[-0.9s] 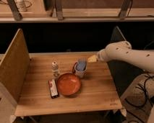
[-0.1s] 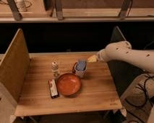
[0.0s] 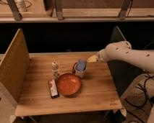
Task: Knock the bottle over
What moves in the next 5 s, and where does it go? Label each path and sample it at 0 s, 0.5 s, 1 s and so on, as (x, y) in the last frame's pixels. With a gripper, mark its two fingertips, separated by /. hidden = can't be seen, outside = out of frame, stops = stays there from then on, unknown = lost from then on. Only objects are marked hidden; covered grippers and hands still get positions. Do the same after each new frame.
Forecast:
clear plastic bottle with white cap: (56, 70) (56, 70) (56, 70) (56, 70) (56, 70) (56, 70) (56, 70) (56, 70) (55, 69) (54, 68) (53, 67)
robot's right gripper: (89, 62)/(102, 58) (89, 61)/(102, 58) (92, 61)/(98, 59) (94, 62)/(95, 62) (84, 72)/(85, 72) (84, 72)/(85, 72) (72, 72)/(73, 72) (64, 77)/(64, 76) (56, 79)/(57, 78) (52, 73)/(53, 72) (59, 60)/(59, 59)

